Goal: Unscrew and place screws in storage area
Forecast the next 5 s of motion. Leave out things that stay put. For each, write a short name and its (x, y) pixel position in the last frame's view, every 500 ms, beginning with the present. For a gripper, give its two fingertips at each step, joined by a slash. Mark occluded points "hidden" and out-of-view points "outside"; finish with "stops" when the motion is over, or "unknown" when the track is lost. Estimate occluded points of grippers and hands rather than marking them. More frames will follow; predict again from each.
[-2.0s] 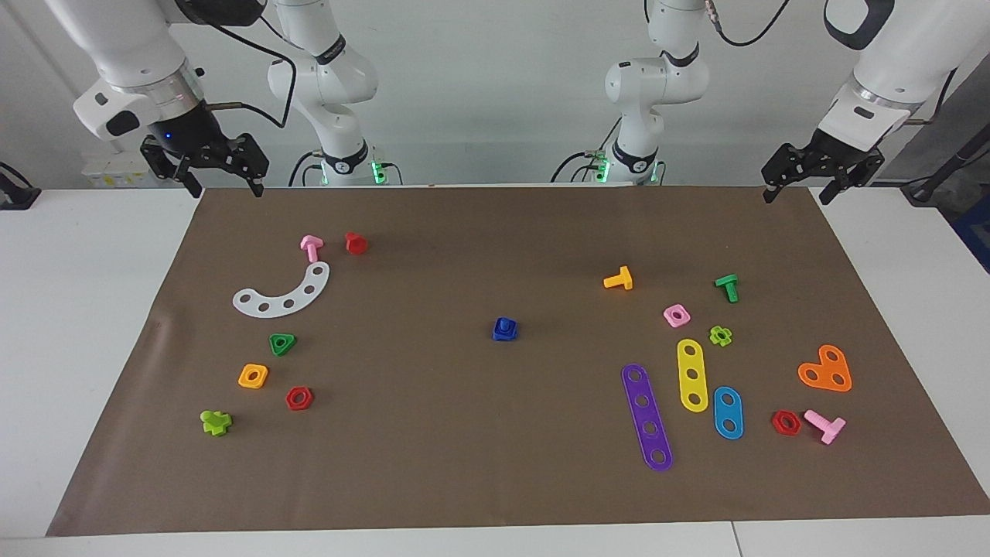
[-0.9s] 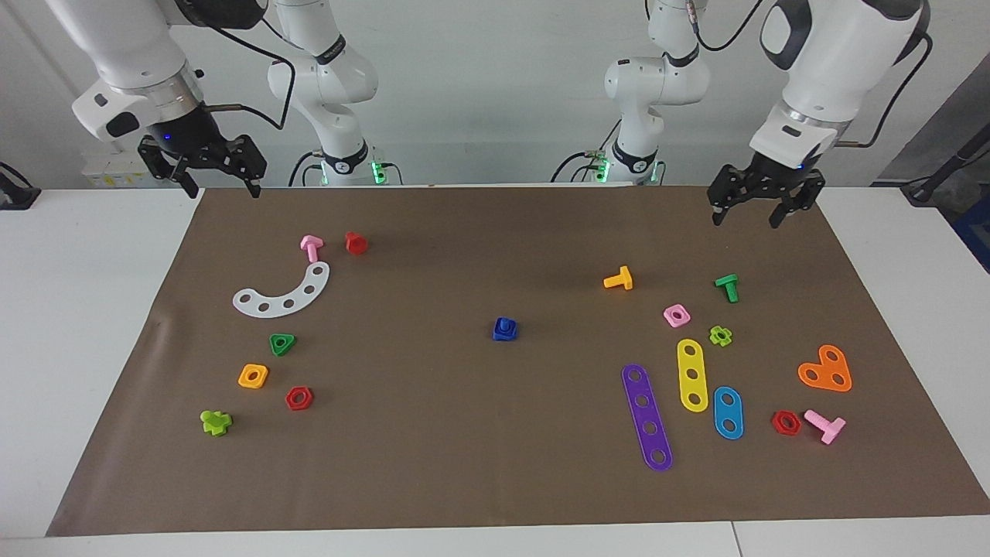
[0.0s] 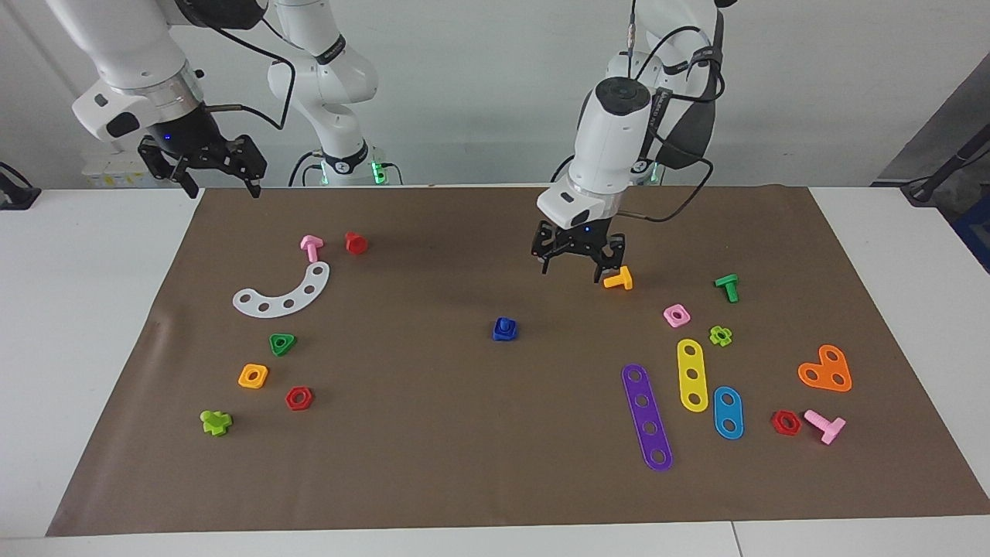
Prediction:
blue square nut: (504, 328) (504, 328) (504, 328) (504, 328) (504, 328) (504, 327) (514, 324) (539, 318) (600, 322) (640, 330) (645, 334)
robot's left gripper: (548, 271)/(596, 279) (505, 297)/(548, 307) (484, 319)/(525, 329) (487, 321)/(524, 330) (488, 322)/(521, 330) (497, 325)/(517, 330) (495, 321)/(515, 326) (513, 307)/(534, 311) (598, 319)/(620, 321) (641, 326)/(662, 328) (634, 329)/(658, 332)
robot's right gripper: (197, 194)/(254, 194) (197, 194)/(254, 194) (197, 194)/(255, 194) (197, 194)/(255, 194) (198, 195)/(256, 195) (198, 195)/(256, 195) (200, 196)/(257, 196) (198, 195)/(255, 195) (193, 195)/(251, 195) (264, 221)/(322, 218) (406, 272)/(458, 269)

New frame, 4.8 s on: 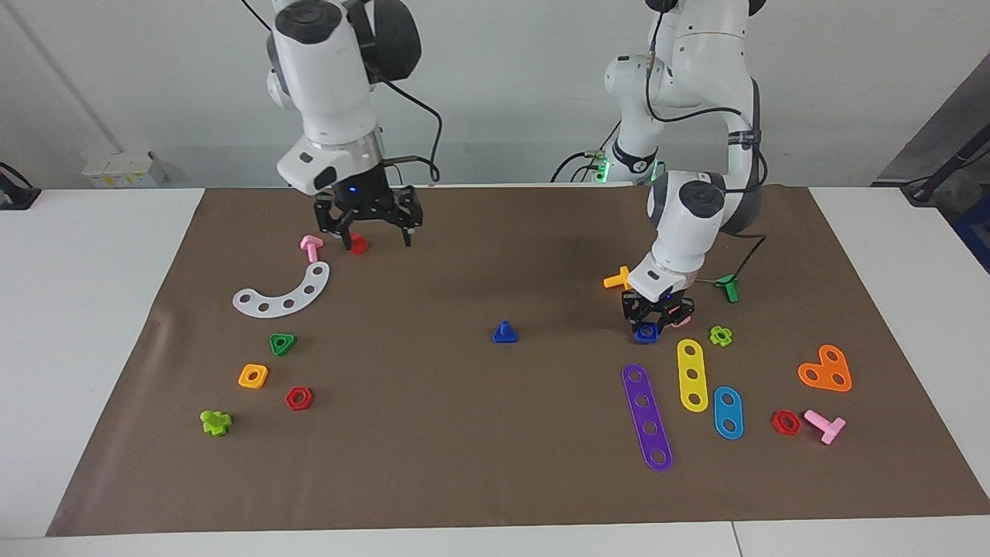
robot's left gripper: (637, 329)/(657, 332) (631, 325)/(674, 329) (692, 289)/(741, 292) (762, 225)/(819, 227) (771, 207)/(830, 210) (773, 201)/(830, 202) stops
robot's right gripper: (351, 247)/(405, 243) (464, 301)/(512, 296) (485, 327)/(528, 321) (483, 330)/(524, 323) (485, 333)/(516, 328) (489, 336)/(514, 331) (491, 336)/(512, 332) (492, 336)/(511, 333) (498, 332)/(517, 329) (502, 333)/(510, 331) (497, 332)/(506, 330)

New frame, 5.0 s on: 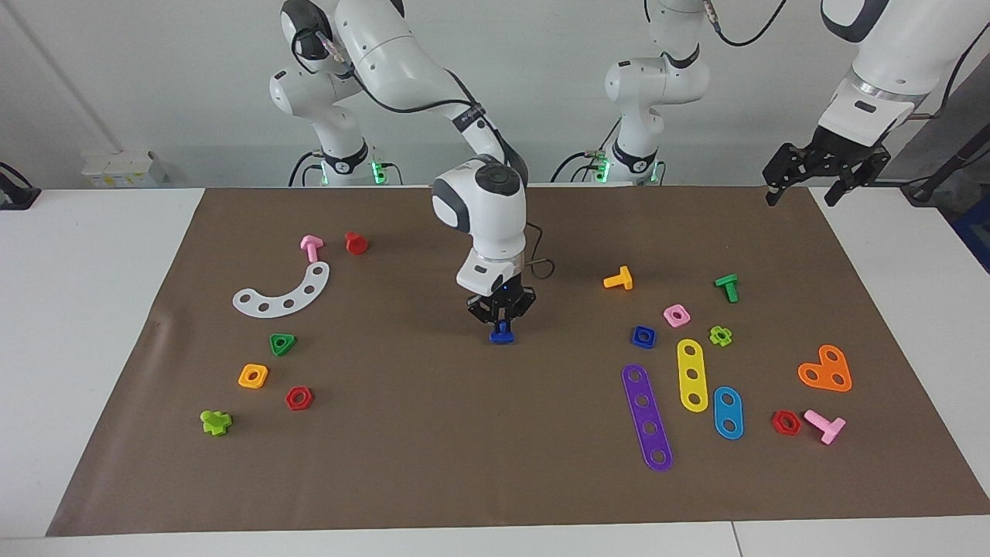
blue screw: (501, 333) (445, 320) (340, 344) (329, 339) stops
robot's right gripper: (497, 332)/(506, 330) (441, 317)/(451, 317) (336, 340)/(346, 340) (320, 337)/(329, 336) (315, 333)/(324, 332) (311, 333)/(334, 330) (275, 325)/(321, 319) (221, 268)/(274, 269) (197, 192)/(254, 193) stops

